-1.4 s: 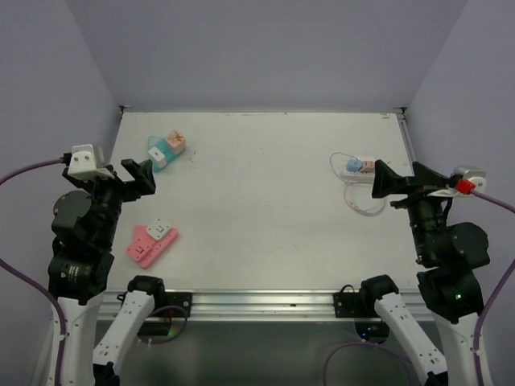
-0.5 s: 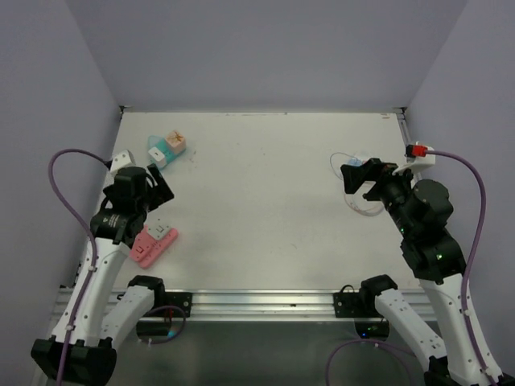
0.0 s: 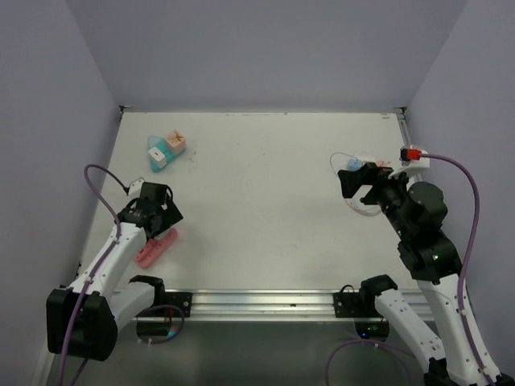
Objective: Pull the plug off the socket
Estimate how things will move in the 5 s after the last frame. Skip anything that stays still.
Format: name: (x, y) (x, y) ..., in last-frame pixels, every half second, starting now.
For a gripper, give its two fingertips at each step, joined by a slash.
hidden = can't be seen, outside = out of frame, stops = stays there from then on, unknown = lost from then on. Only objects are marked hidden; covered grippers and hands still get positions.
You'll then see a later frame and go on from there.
pink triangular socket: (151, 244) (185, 238) (219, 232) (241, 230) (247, 232) (247, 232) (247, 232) (249, 229) (251, 227) (254, 224) (257, 222)
pink plug: (142, 249) hidden hidden hidden hidden (236, 223) (236, 223) (237, 222) (239, 220) (242, 218) (245, 215)
white plug: (159, 229) hidden hidden (257, 232) (257, 232) (257, 232) (257, 232) (257, 229) (258, 231) (259, 231) (263, 229)
robot's left gripper: (148, 234)/(173, 219) (153, 230)/(172, 219) (200, 216)/(220, 214) (246, 223)/(269, 237) (237, 206)/(265, 212) (210, 230)/(233, 227) (216, 236)/(234, 235) (219, 236)/(237, 234) (218, 229)/(241, 227) (221, 220)/(242, 212) (230, 213)/(249, 202)
robot's right gripper: (340, 170)/(369, 171) (341, 172)/(370, 173) (340, 172)/(368, 173) (335, 175)/(363, 175) (306, 184)/(329, 184) (263, 210)/(280, 210) (249, 214)/(261, 214) (248, 215)/(254, 214) (254, 211)/(259, 209) (260, 211)/(266, 209) (264, 209)/(270, 207)

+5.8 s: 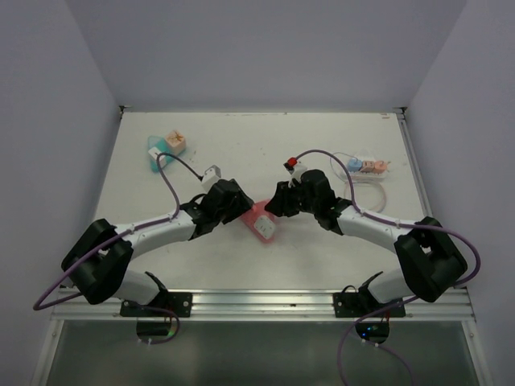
pink plug: (248, 213) (246, 211) (244, 210) (242, 210) (242, 211) (243, 211) (244, 209) (244, 208) (243, 208) stops
robot's left gripper: (237, 210)/(251, 201) (232, 213)/(244, 204) (227, 216)/(239, 207) (218, 229)/(233, 217) (227, 224)/(240, 214) (236, 216)/(245, 209) (239, 213)/(244, 208) (239, 215)/(246, 208) (242, 210)/(244, 208) stops

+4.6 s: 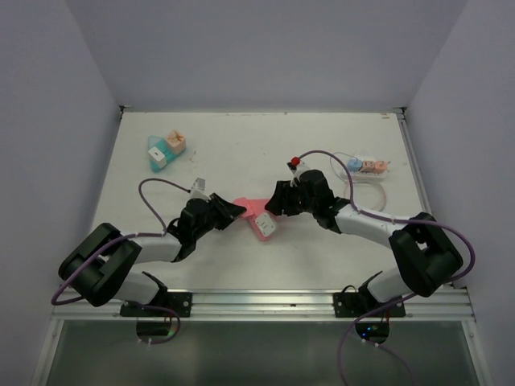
pink triangular socket: (260, 217) (263, 210) (276, 198) (283, 193) (286, 191) stops
pink plug: (244, 207) (241, 203) (238, 196) (230, 194) (228, 191) (231, 189) (230, 187) (230, 187) (230, 187) hidden (230, 187)
white plug: (266, 224) (268, 220) (277, 211) (283, 207) (286, 205) (286, 206) (283, 206) hidden hidden (272, 205) (271, 205)
robot's left gripper: (243, 211)/(245, 208) (242, 211)/(244, 209) (237, 199)/(239, 197) (224, 201)/(227, 199) (230, 186)/(232, 184) (219, 191)/(234, 178) (229, 201)/(247, 190) (270, 204)/(296, 201) (265, 211)/(292, 212) (246, 209)/(270, 206) (242, 212)/(264, 208)
robot's right gripper: (265, 207)/(277, 205) (268, 205)/(276, 204) (286, 193)/(294, 192) (298, 187)/(306, 186) (295, 188)/(302, 187) stops

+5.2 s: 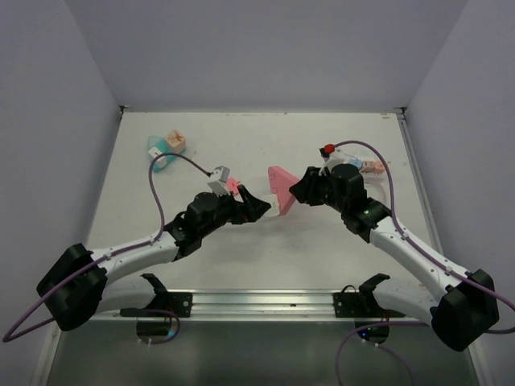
pink triangular socket: (282, 189) (279, 190) (275, 191) (302, 193) (298, 192) (295, 193) (289, 184) (277, 159) (265, 143) stops
white plug: (270, 206) (266, 207) (262, 207) (246, 213) (239, 218) (238, 211) stops
robot's left gripper: (251, 206)/(269, 205) (266, 210)/(274, 210) (264, 211)/(266, 211) (247, 217)/(249, 216) (242, 216)/(245, 214) (232, 211)/(246, 202) (209, 200)/(232, 189) (176, 173)/(205, 167) (161, 179)/(191, 174) stops
robot's right gripper: (291, 188)/(298, 188) (288, 189)/(295, 188) (287, 191)/(294, 190) (309, 189)/(317, 189) (306, 189)/(313, 189) (304, 190)/(311, 190) (297, 184)/(304, 185) (284, 150)/(290, 153) (272, 133)/(277, 136) (274, 131)/(290, 139) (327, 116)/(350, 122)

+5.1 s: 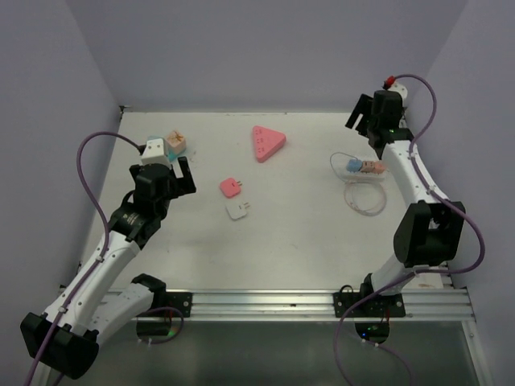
white triangular socket: (364, 168) (365, 169) (356, 179) (329, 193) (315, 196) (312, 201) (311, 207) (311, 209) (311, 209) (309, 207) (311, 201)
blue charger with cable: (354, 165) (355, 164) (346, 171) (318, 188) (303, 194) (301, 193) (301, 193) (303, 194) (303, 194) (297, 192) (295, 187)
brownish-pink adapter: (368, 166) (368, 167) (358, 177) (330, 192) (315, 196) (313, 199) (310, 204) (309, 205) (309, 205) (304, 203) (302, 197)
peach charger with cable: (381, 166) (381, 169) (370, 181) (343, 195) (329, 198) (325, 204) (318, 213) (315, 216) (315, 216) (311, 214) (308, 208)
robot's left gripper: (158, 179)/(189, 174) (159, 179)/(189, 174) (159, 179)/(190, 174) (159, 179)/(190, 175) (160, 179)/(190, 175) (161, 180)/(191, 175) (161, 180)/(191, 176) (161, 180)/(192, 176) (162, 180)/(192, 176) (162, 182)/(192, 177) (173, 183)/(202, 179)
robot's right gripper: (352, 121)/(374, 130) (363, 149)/(383, 158) (356, 164)/(373, 172) (308, 179)/(324, 185) (323, 170)/(338, 175) (319, 191)/(326, 194) (304, 199)/(310, 201) (324, 206)/(336, 216) (319, 206)/(329, 216) (315, 204)/(322, 211) (316, 199)/(319, 202)

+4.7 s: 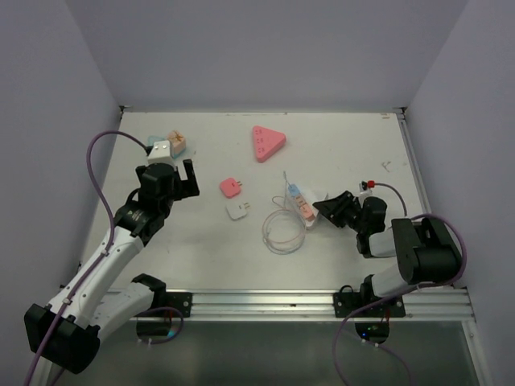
white triangular socket: (307, 206) (313, 197) (317, 194) (317, 197) (317, 197) (317, 199) (312, 197) (332, 197) (329, 198) (326, 198) (322, 199)
blue charger with cable: (294, 191) (297, 184) (298, 183) (298, 187) (298, 186) (299, 188) (293, 187) (317, 187) (312, 188) (308, 189) (304, 191)
brownish-pink adapter: (301, 202) (302, 194) (303, 193) (302, 197) (303, 196) (302, 197) (297, 197) (318, 197) (314, 198) (311, 199) (307, 201)
peach charger with cable: (307, 212) (309, 205) (309, 204) (308, 208) (309, 208) (308, 209) (303, 209) (284, 208) (263, 226) (260, 231) (257, 234)
robot's left gripper: (163, 182)/(193, 178) (189, 188)/(215, 183) (247, 209)/(268, 202) (286, 215)/(304, 205) (299, 212)/(311, 202) (307, 212)/(311, 207) (300, 213)/(304, 208) (283, 212)/(286, 207) (260, 229)/(265, 225) (254, 235)/(269, 224) (247, 217)/(265, 206)
robot's right gripper: (315, 204)/(318, 207) (319, 191)/(323, 193) (317, 193)/(323, 194) (316, 195)/(323, 196) (316, 194)/(323, 195) (319, 195)/(326, 195) (315, 194)/(322, 195) (333, 194)/(341, 195) (328, 194)/(336, 195) (325, 194)/(333, 195) (322, 195)/(330, 196)

